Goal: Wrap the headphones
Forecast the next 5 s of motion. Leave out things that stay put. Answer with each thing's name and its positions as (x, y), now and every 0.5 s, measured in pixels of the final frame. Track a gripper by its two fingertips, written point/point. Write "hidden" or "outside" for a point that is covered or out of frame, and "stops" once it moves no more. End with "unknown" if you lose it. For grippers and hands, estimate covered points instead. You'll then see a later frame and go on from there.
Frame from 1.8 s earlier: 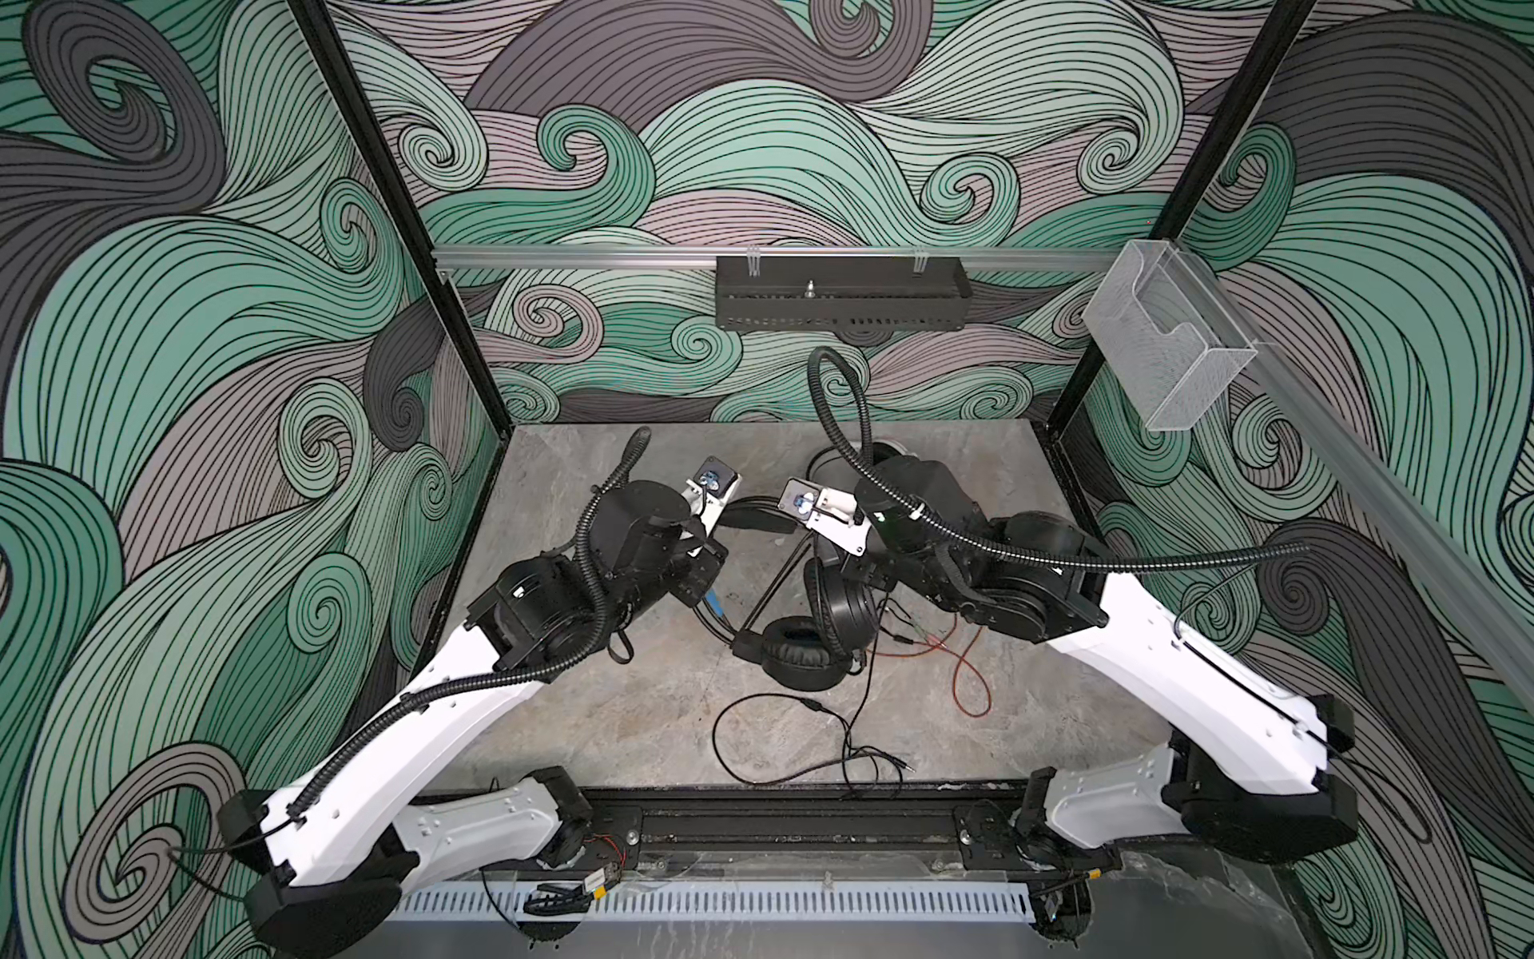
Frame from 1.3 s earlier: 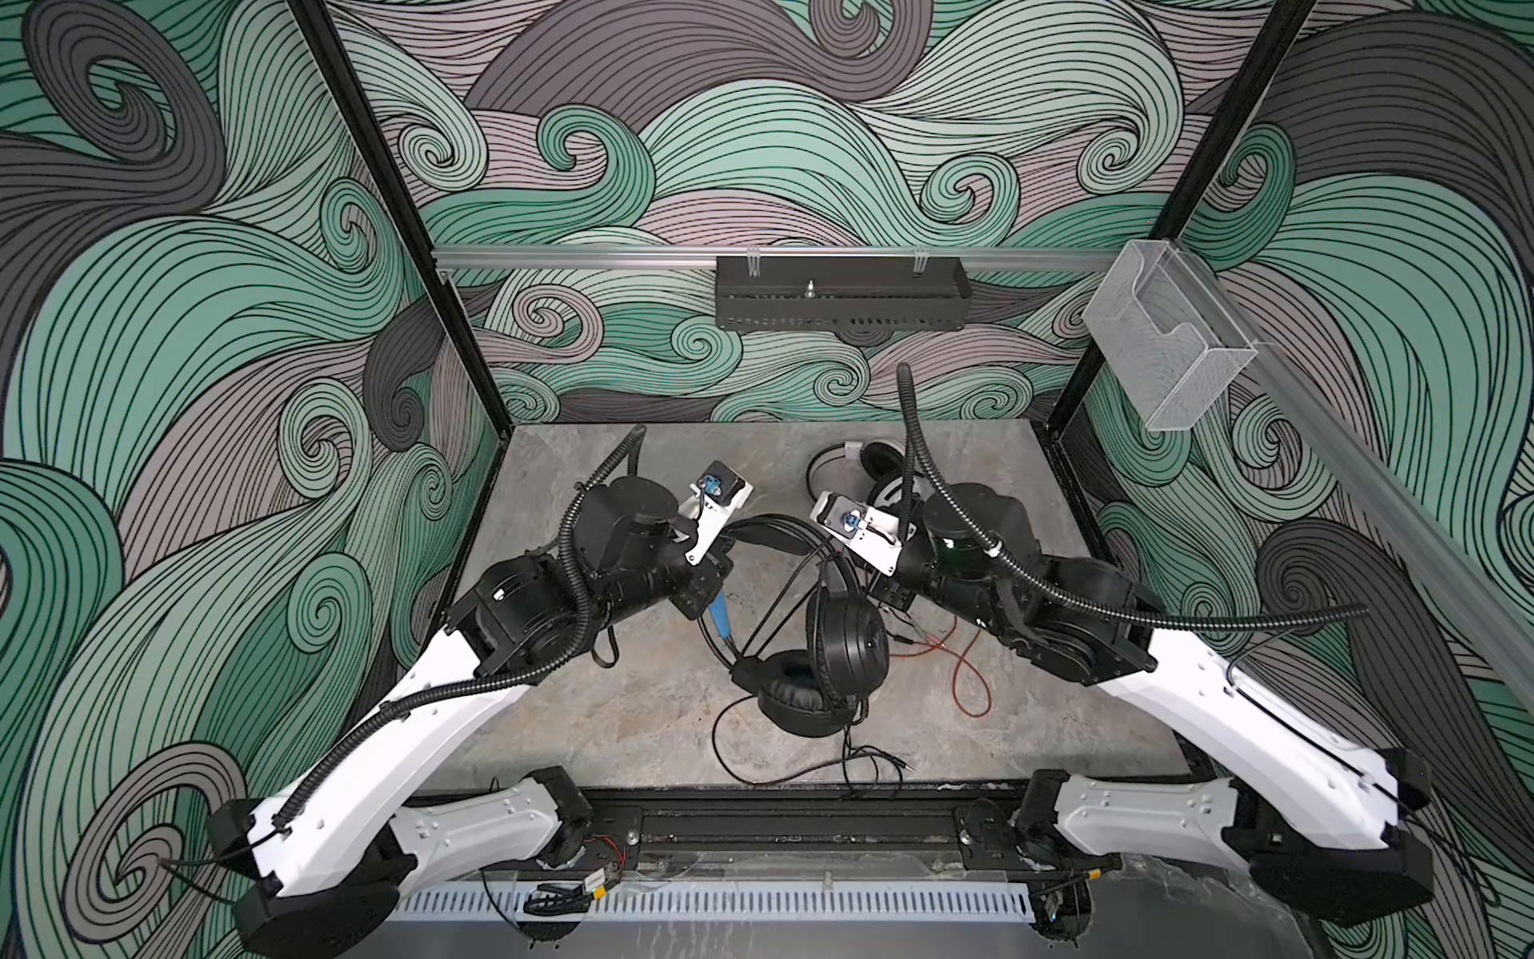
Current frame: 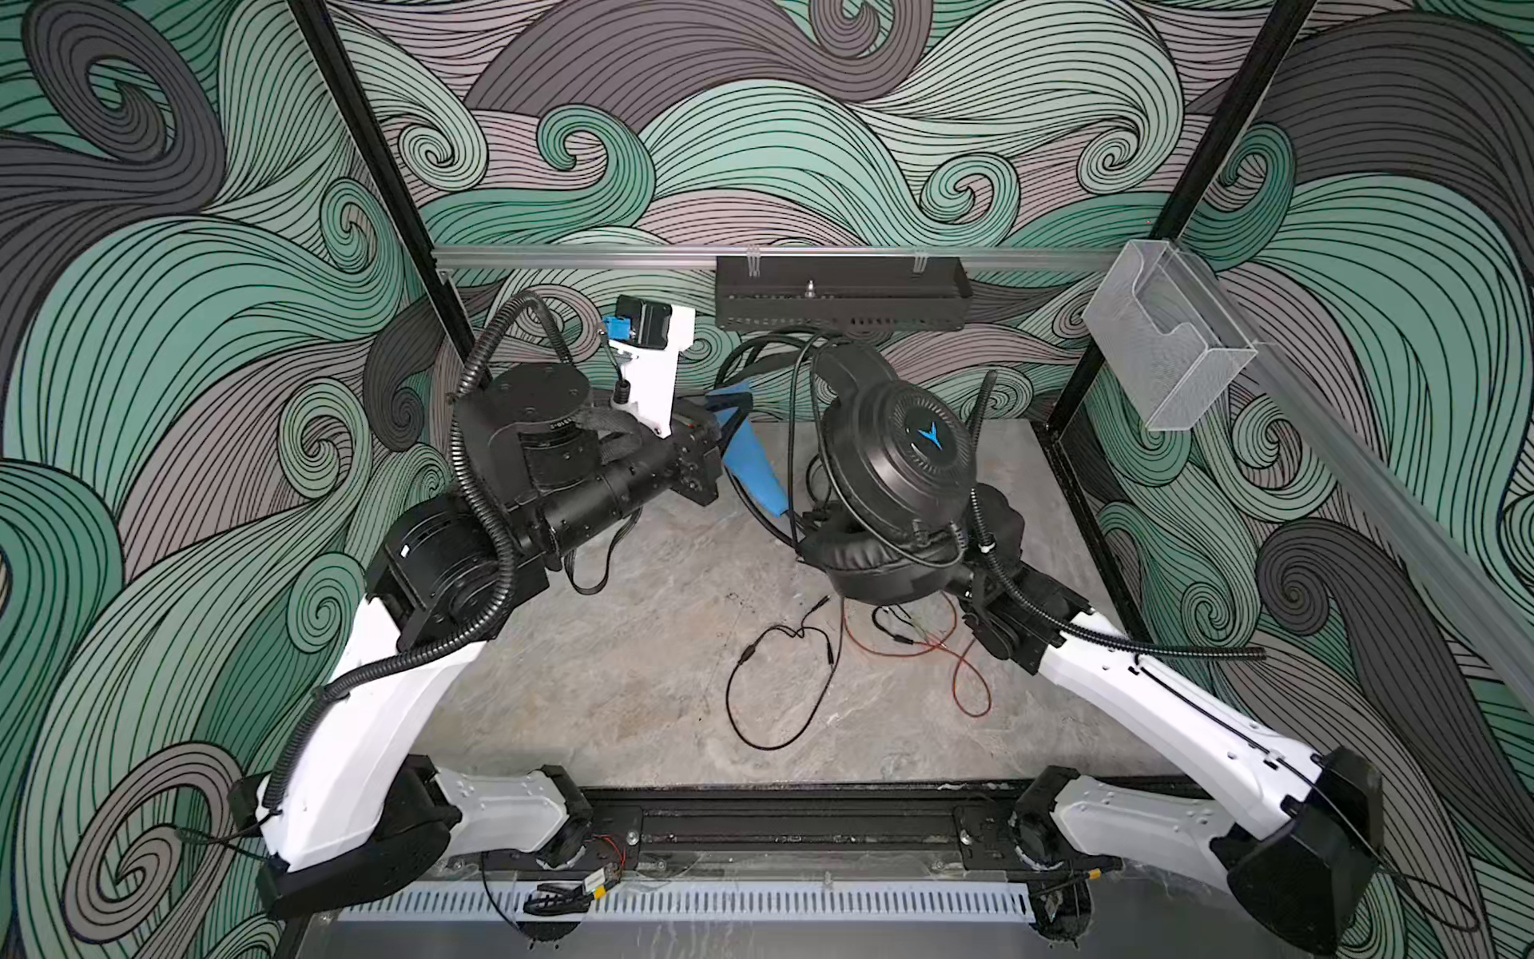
black and blue corded headphones: (863, 465) (847, 413) (824, 362) (776, 321) (769, 403) (771, 502) (778, 564) (792, 572) (806, 580) (828, 560) (858, 489)
robot's left gripper: (748, 400)/(751, 401) (749, 378)/(752, 379) (699, 349)/(701, 348) (648, 338)/(651, 337) (659, 404)/(662, 404) (685, 463)/(687, 464) (693, 509)/(695, 510) (704, 542)/(706, 544) (708, 517)/(710, 519) (738, 477)/(740, 479) (750, 431)/(752, 432)
robot's right gripper: (804, 516)/(813, 508) (783, 521)/(795, 511) (790, 554)/(791, 553) (793, 588)/(794, 587) (791, 596)/(792, 595) (788, 559)/(789, 557) (807, 520)/(807, 518) (842, 485)/(844, 479) (852, 483)/(854, 481) (828, 497)/(840, 488) (799, 531)/(807, 527)

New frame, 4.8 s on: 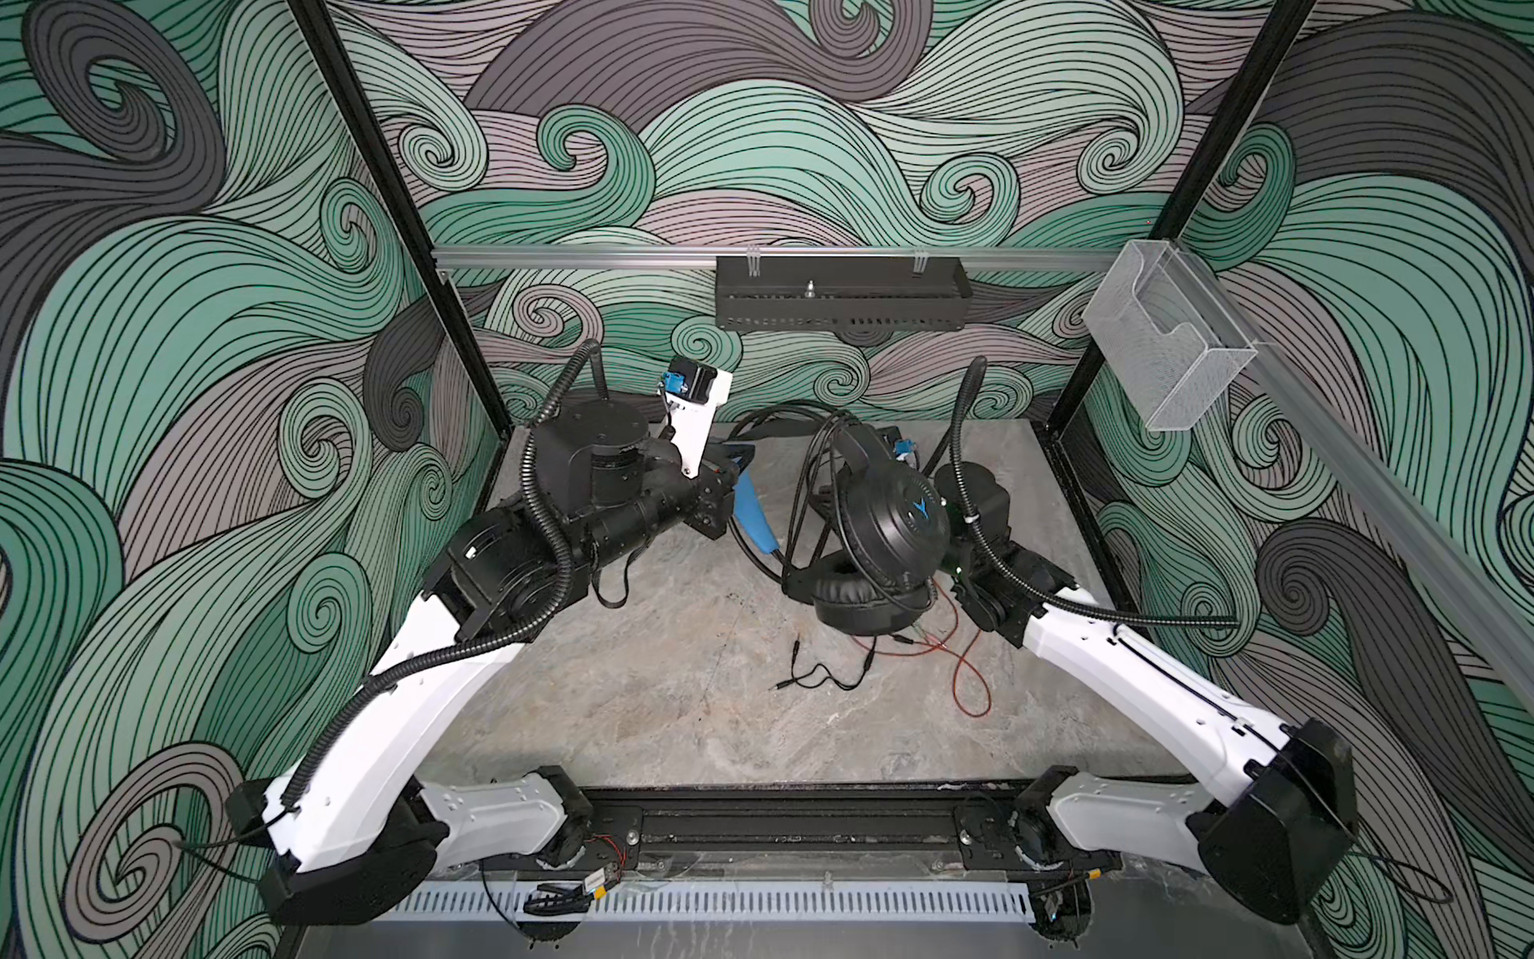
black and blue corded headphones: (848, 523) (860, 444) (824, 401) (803, 423) (805, 477) (801, 498) (797, 514) (790, 533) (782, 553) (799, 538) (818, 512)
robot's left gripper: (747, 448)/(749, 449) (764, 415)/(767, 415) (707, 394)/(709, 393) (692, 429)/(694, 428) (703, 470)/(705, 470) (704, 472)/(707, 473) (692, 483)/(694, 484) (682, 497)/(685, 498) (699, 516)/(701, 518) (713, 519)/(716, 520) (731, 495)/(733, 495)
robot's right gripper: (811, 499)/(820, 492) (791, 540)/(795, 537) (788, 566)/(789, 566) (802, 612)/(803, 611) (817, 599)/(817, 598) (824, 589)/(825, 588) (837, 583)/(837, 582) (815, 593)/(815, 586) (825, 551)/(829, 539) (914, 564)/(969, 516) (861, 580)/(903, 543)

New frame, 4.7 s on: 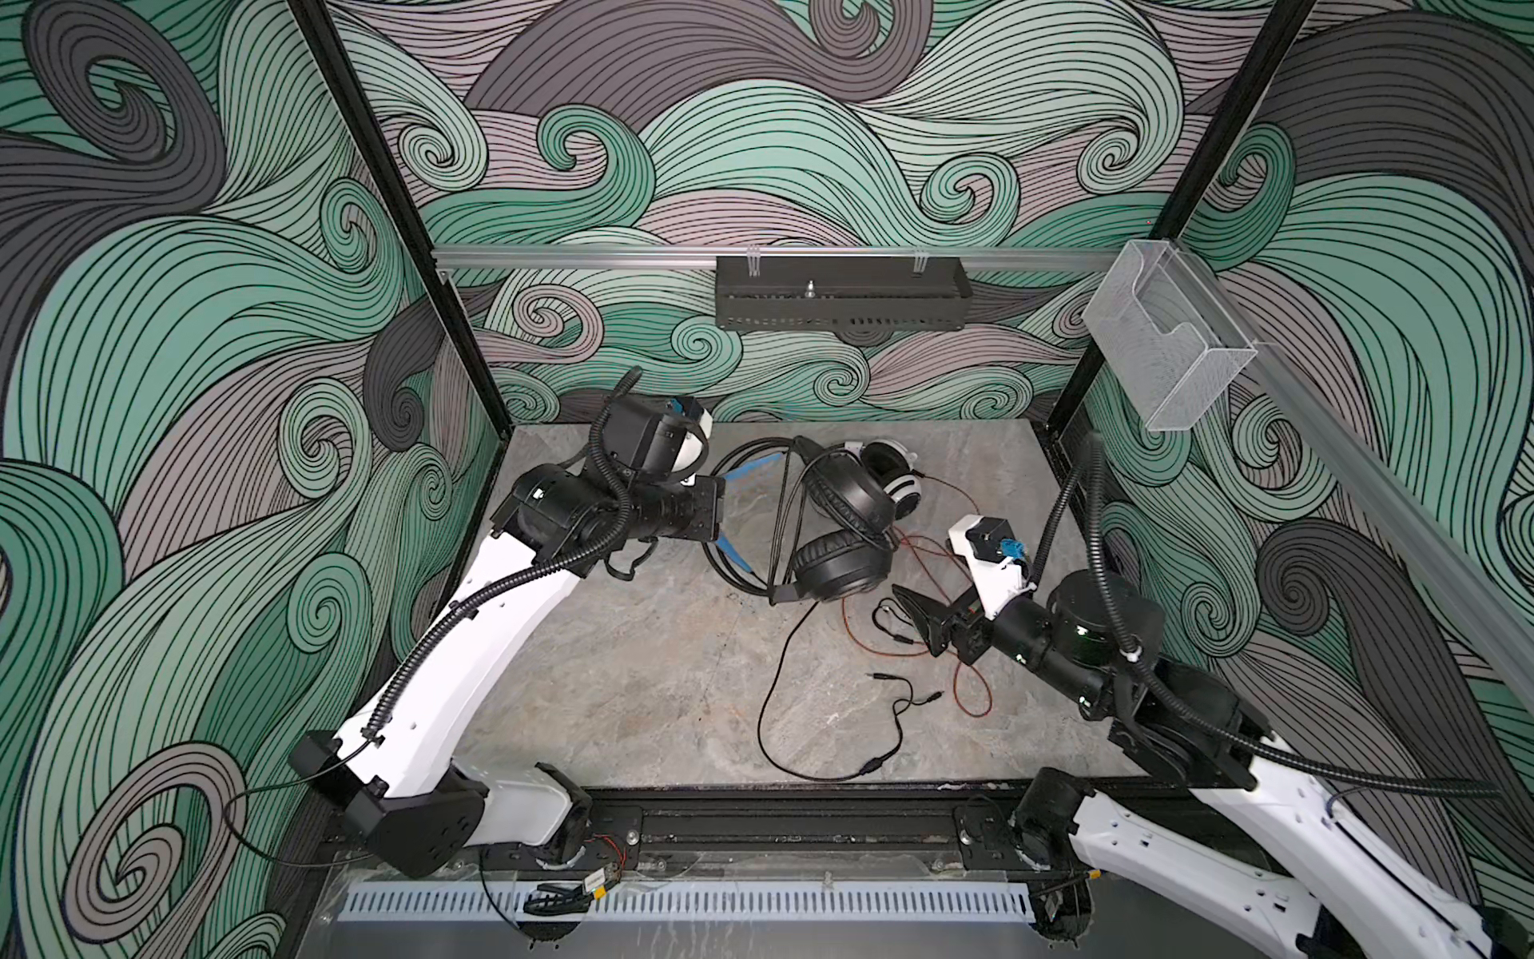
black and blue corded headphones: (813, 518) (822, 509) (828, 496) (834, 476) (847, 474) (859, 499) (868, 519) (847, 537) (814, 562) (792, 603) (783, 621)
robot's left gripper: (719, 506)/(721, 507) (732, 497)/(734, 497) (732, 492)/(734, 492) (742, 469)/(744, 469) (744, 458)/(747, 458) (772, 495)/(774, 495) (786, 508)/(788, 508) (760, 520)/(762, 520) (726, 532)/(729, 533) (705, 541)/(707, 542) (712, 527)/(713, 529)
robot's right gripper: (893, 586)/(943, 545) (846, 563)/(882, 529) (815, 530)/(844, 509) (801, 530)/(808, 527) (812, 533)/(813, 532) (828, 496)/(829, 496) (844, 509)/(846, 509) (880, 496)/(882, 496) (926, 455)/(928, 455) (935, 425)/(936, 426) (916, 419)/(917, 419)

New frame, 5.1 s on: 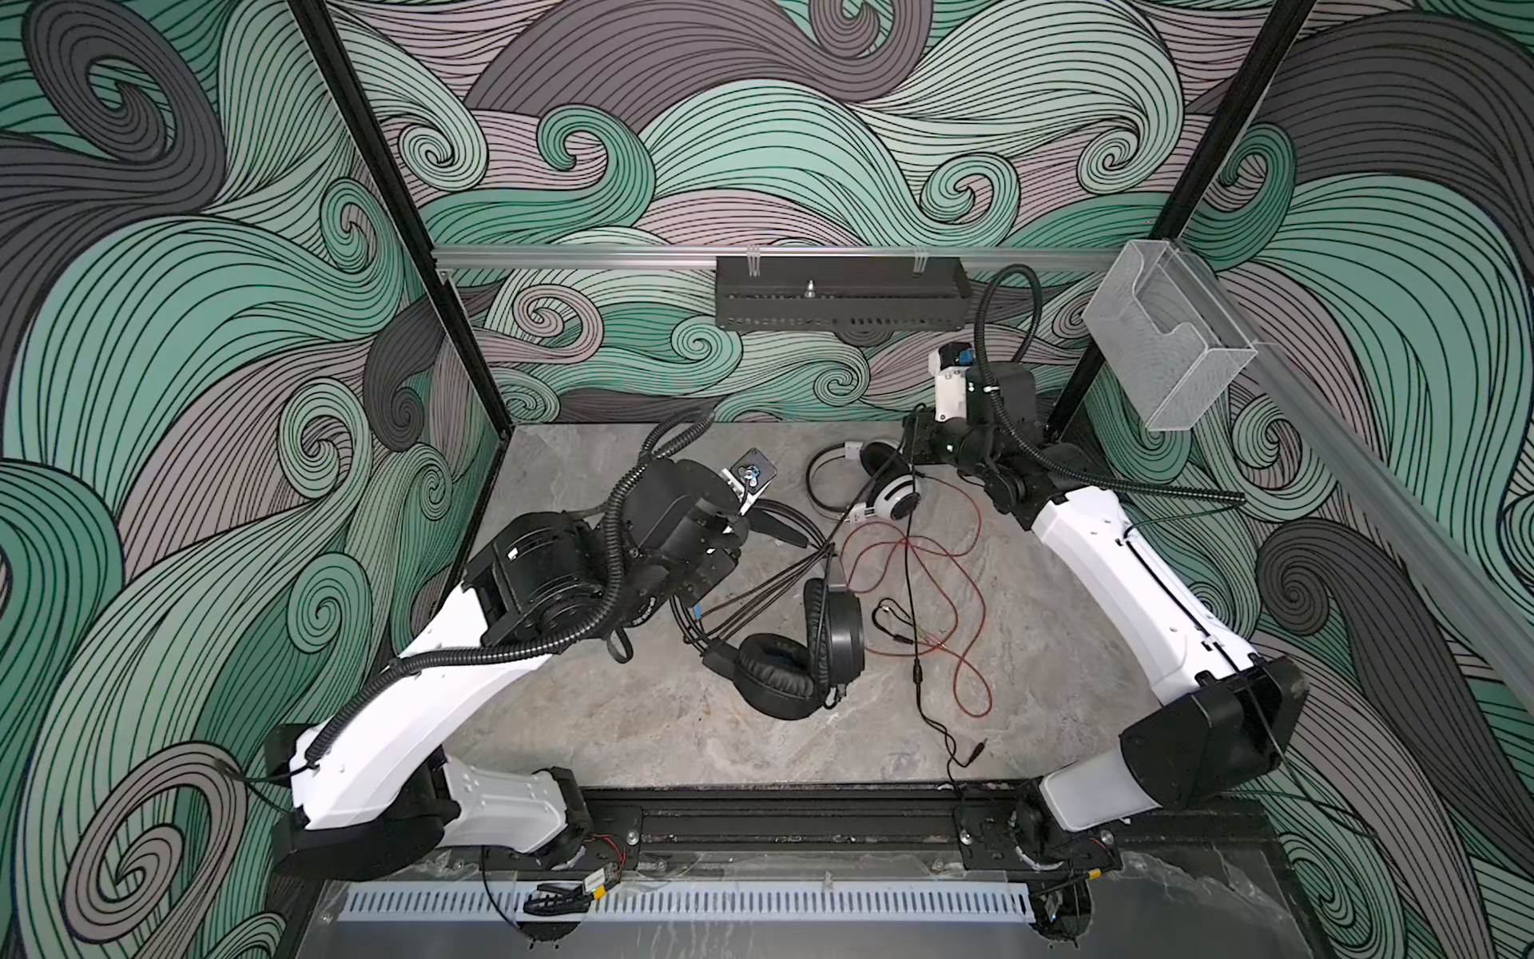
black and blue corded headphones: (781, 623) (772, 595) (772, 607) (774, 612) (801, 573) (837, 516) (868, 444) (856, 432) (828, 416) (790, 410) (793, 416)
robot's left gripper: (708, 518)/(710, 520) (696, 496)/(698, 498) (714, 508)/(715, 511) (702, 506)/(704, 508) (706, 483)/(708, 486) (725, 426)/(728, 427) (723, 385)/(726, 386) (715, 385)/(718, 386) (694, 385)/(697, 385) (655, 407)/(658, 406) (695, 437)/(697, 436)
robot's right gripper: (908, 420)/(909, 420) (889, 408)/(891, 408) (898, 353)/(900, 353) (951, 367)/(953, 367) (921, 410)/(923, 410) (867, 431)/(868, 431) (805, 437)/(806, 436) (756, 481)/(757, 480) (748, 544)/(749, 542) (781, 578)/(781, 577) (791, 587)/(792, 586)

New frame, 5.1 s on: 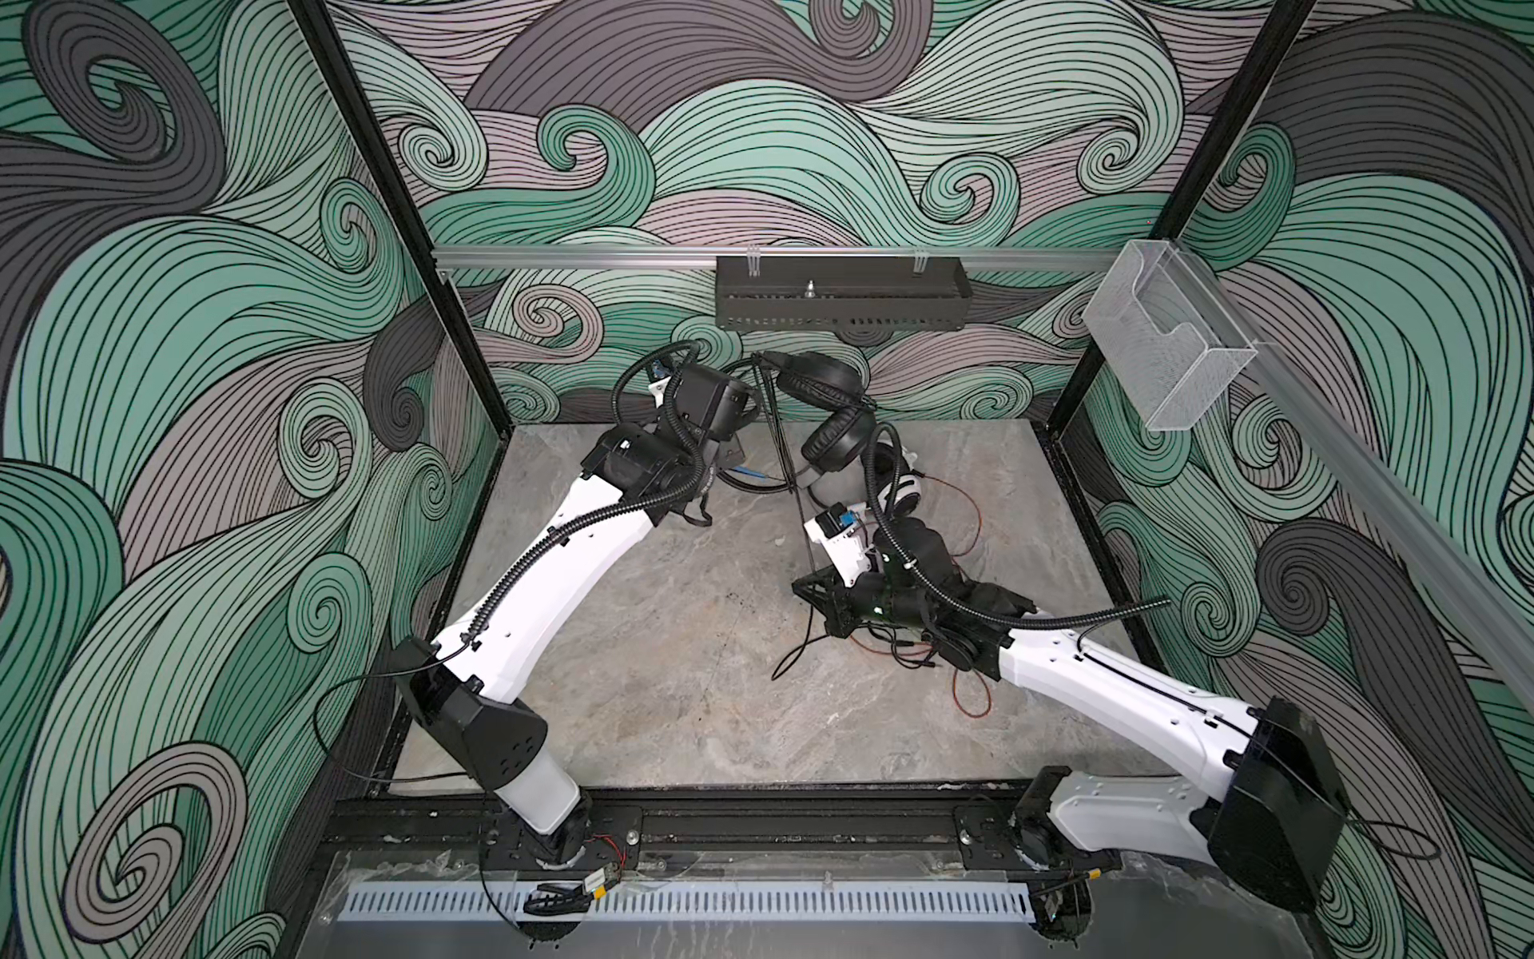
black and blue corded headphones: (796, 417) (803, 439) (805, 489) (810, 503) (778, 558) (777, 571) (781, 544) (757, 547) (754, 543) (749, 538) (746, 512)
robot's left gripper: (698, 438)/(700, 437) (695, 441)/(697, 441) (709, 449)/(711, 450) (719, 447)/(721, 448) (711, 487)/(712, 489) (709, 508)/(711, 509) (695, 513)/(698, 513) (674, 525)/(676, 526) (670, 526)/(672, 526) (666, 523)/(668, 524) (660, 510)/(662, 510)
robot's right gripper: (793, 589)/(794, 588) (773, 585)/(774, 584) (801, 572)/(802, 570) (800, 587)/(800, 585) (821, 581)/(822, 575) (851, 604)/(874, 563) (858, 682)/(897, 631) (853, 678)/(894, 637) (843, 667)/(884, 641) (835, 653)/(847, 645) (852, 632)/(853, 631)

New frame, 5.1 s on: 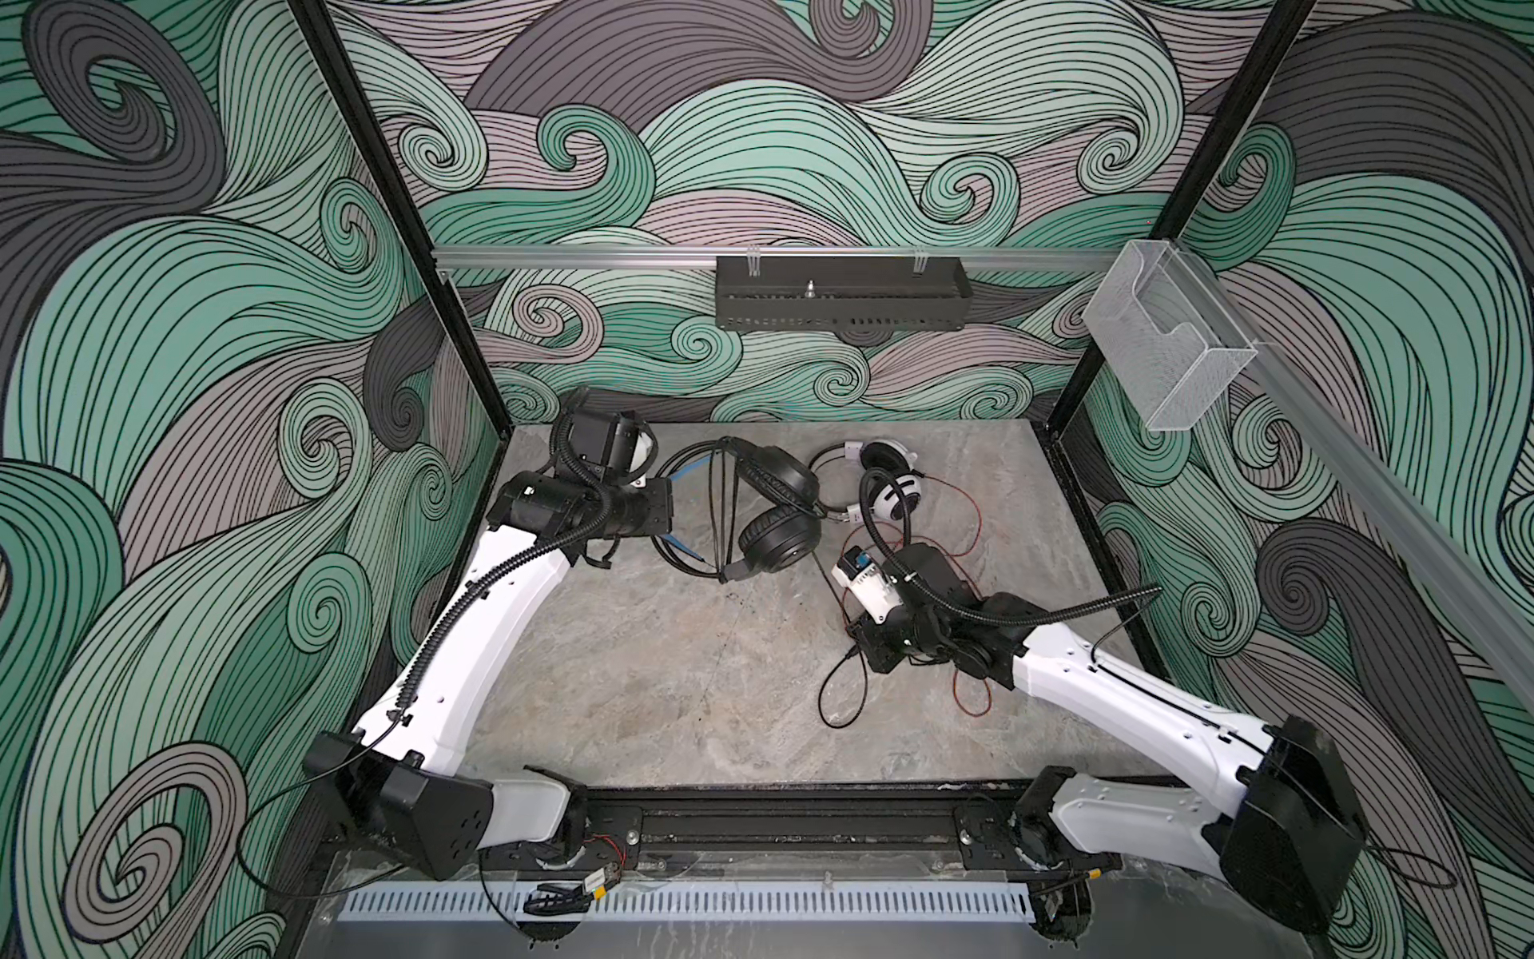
black and blue corded headphones: (745, 506) (753, 458) (755, 500) (758, 542) (760, 577) (760, 585) (760, 592) (766, 610) (785, 644) (805, 657) (815, 683)
robot's left gripper: (660, 509)/(662, 509) (669, 478)/(671, 477) (686, 478)/(688, 477) (697, 504)/(699, 505) (692, 529)/(694, 531) (708, 543)/(709, 545) (709, 550)/(711, 551) (706, 550)/(708, 551) (721, 578)/(723, 579) (748, 599)/(750, 600) (751, 618)/(753, 619)
robot's right gripper: (849, 631)/(850, 630) (830, 653)/(830, 652) (800, 628)/(800, 626) (795, 591)/(795, 589) (815, 573)/(815, 571) (810, 573)/(809, 571) (842, 584)/(841, 582) (819, 561)/(819, 560) (793, 582)/(793, 580) (794, 594)/(792, 578) (794, 612)/(789, 572)

